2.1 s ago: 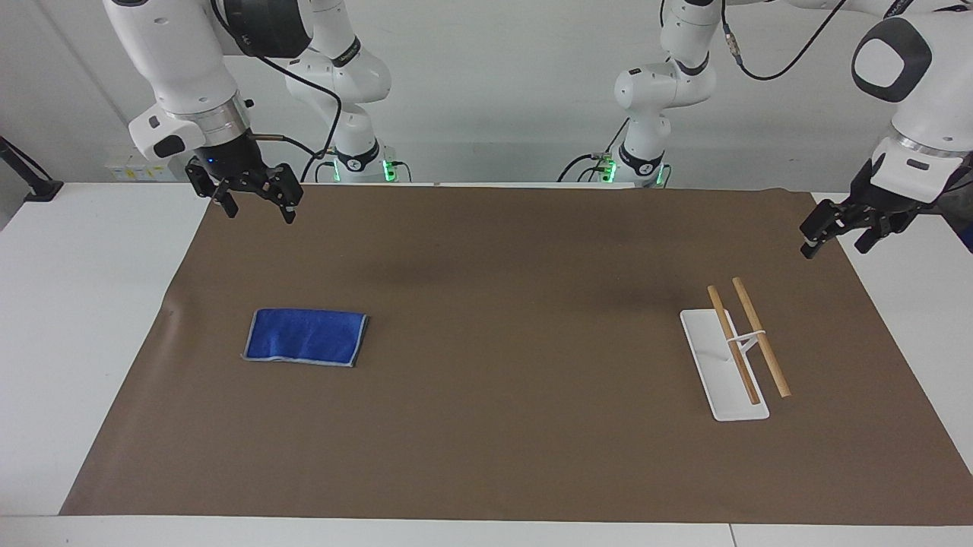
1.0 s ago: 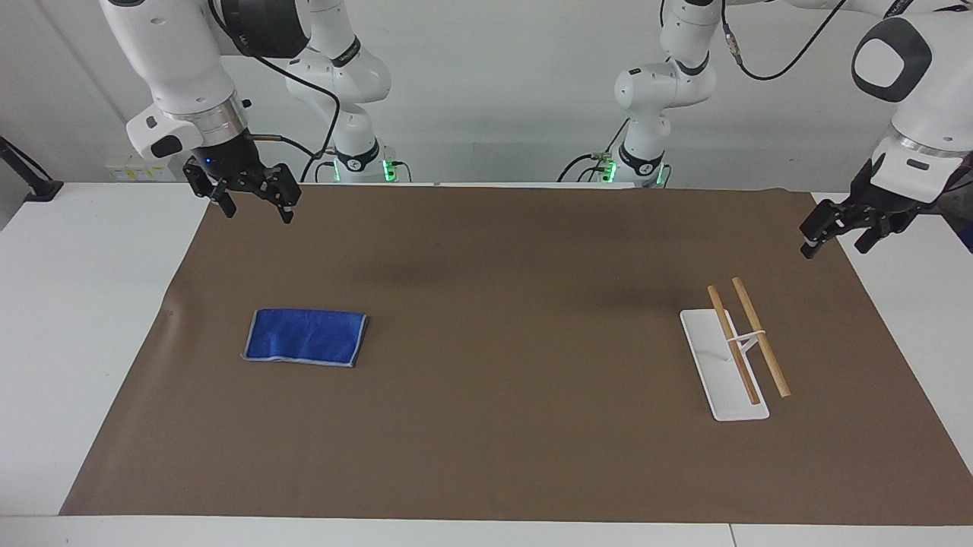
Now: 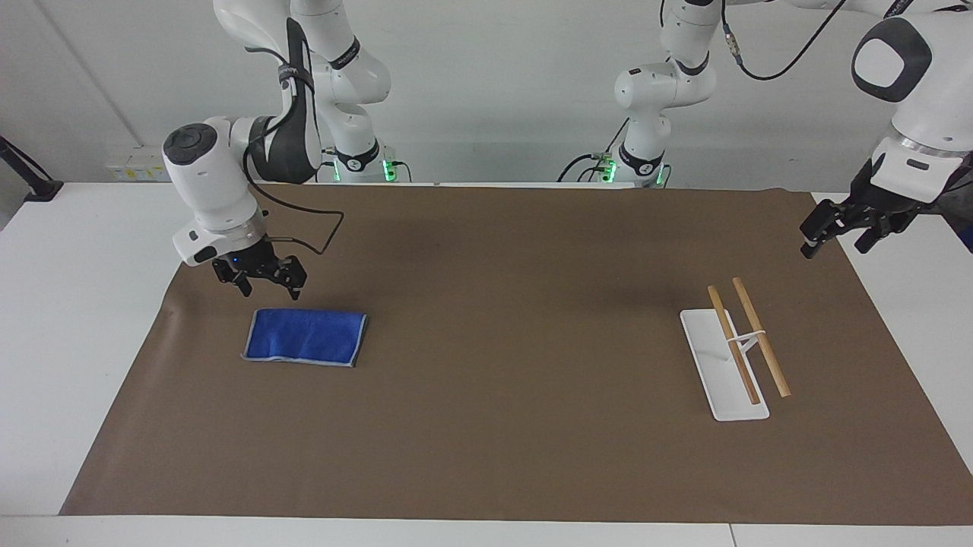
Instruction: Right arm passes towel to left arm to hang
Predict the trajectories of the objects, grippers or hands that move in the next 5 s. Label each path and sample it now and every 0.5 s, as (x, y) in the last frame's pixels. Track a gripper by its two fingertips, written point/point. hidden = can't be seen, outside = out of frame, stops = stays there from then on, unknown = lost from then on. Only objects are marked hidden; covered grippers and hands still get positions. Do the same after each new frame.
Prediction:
blue towel: (306, 337) (306, 337) (306, 337) (306, 337) (306, 337) (305, 337) (317, 336) (344, 332) (422, 310) (468, 289) (539, 261)
robot's left gripper: (811, 253)/(861, 248) (811, 253)/(861, 248) (811, 253)/(861, 248) (811, 253)/(861, 248) (811, 253)/(861, 248) (811, 253)/(861, 248) (810, 253)/(860, 248) (807, 250)/(856, 245) (779, 269)/(811, 259) (717, 291)/(724, 271) (633, 291)/(631, 270)
robot's right gripper: (249, 293)/(294, 296) (266, 318)/(308, 321) (276, 330)/(317, 331) (279, 330)/(320, 331) (284, 330)/(325, 331) (289, 332)/(324, 332) (306, 333)/(309, 333) (353, 316)/(356, 316) (421, 292)/(424, 292) (491, 257)/(493, 256) (541, 241)/(543, 240)

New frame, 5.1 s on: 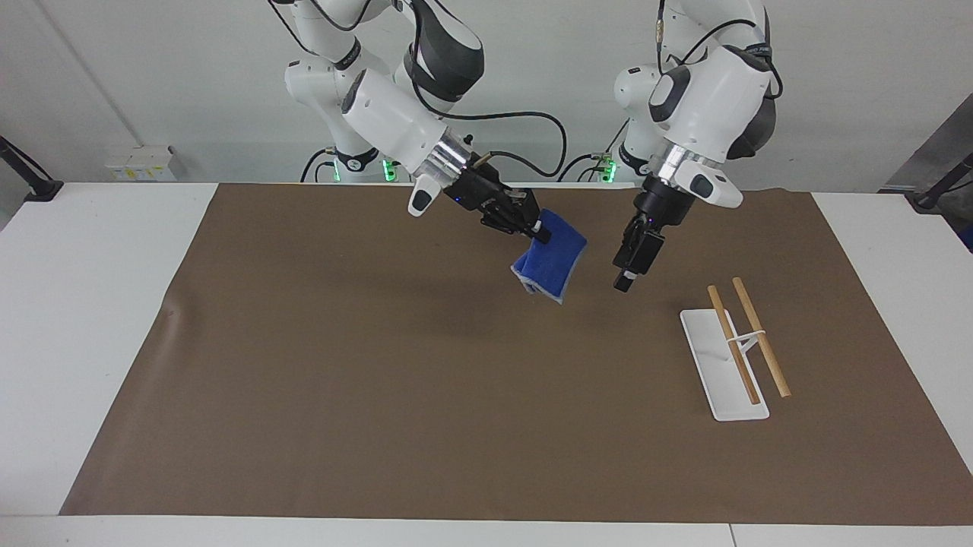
robot's left gripper: (621, 288)/(619, 266) (595, 276)/(593, 254) (604, 281)/(602, 258) (592, 270)/(595, 246) (592, 263)/(593, 240) (581, 259)/(580, 236) (581, 259)/(577, 239) (586, 262)/(587, 246) (591, 264)/(592, 248) (587, 264)/(589, 254) (593, 263)/(593, 262)

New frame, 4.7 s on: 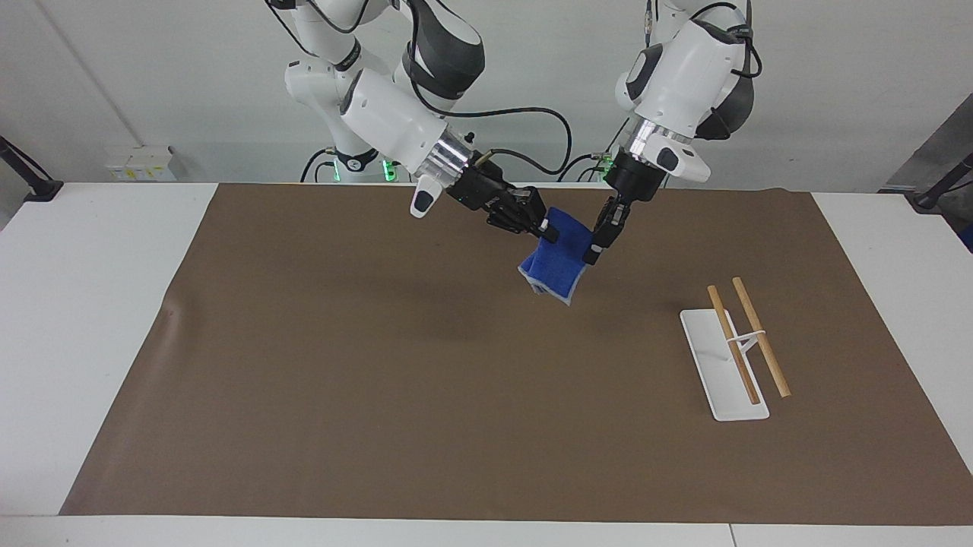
blue towel: (558, 255) (558, 260) (608, 283) (693, 304) (739, 328) (772, 332) (769, 334) (758, 337) (745, 342) (737, 345) (737, 345)
robot's left gripper: (589, 263)/(590, 259) (594, 263)/(595, 262) (645, 281)/(645, 280) (741, 294)/(741, 294) (799, 325)/(799, 324) (850, 326)/(849, 325) (832, 328)/(832, 328) (813, 328)/(813, 327) (817, 333)/(808, 319) (860, 328)/(843, 304) (884, 316)/(881, 289)
robot's right gripper: (553, 239)/(555, 238) (547, 240)/(555, 237) (481, 245)/(511, 240) (389, 238)/(431, 237) (361, 235)/(408, 238) (336, 232)/(385, 234) (283, 217)/(334, 223) (257, 203)/(310, 213) (231, 201)/(285, 210) stops

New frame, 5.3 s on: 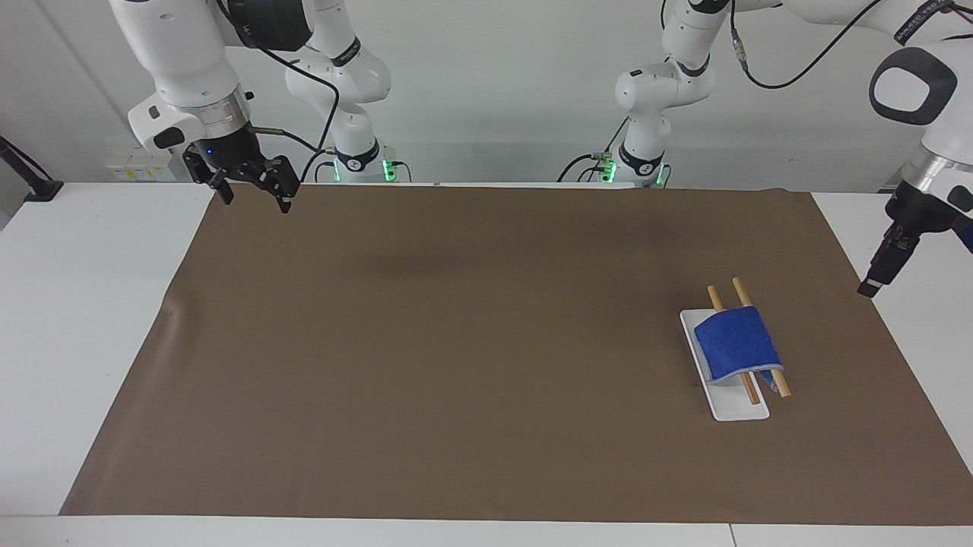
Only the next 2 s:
robot's left gripper: (867, 290)/(880, 263) (832, 240)/(866, 225) (816, 212)/(861, 202) (812, 217)/(865, 210) (807, 223)/(861, 216)

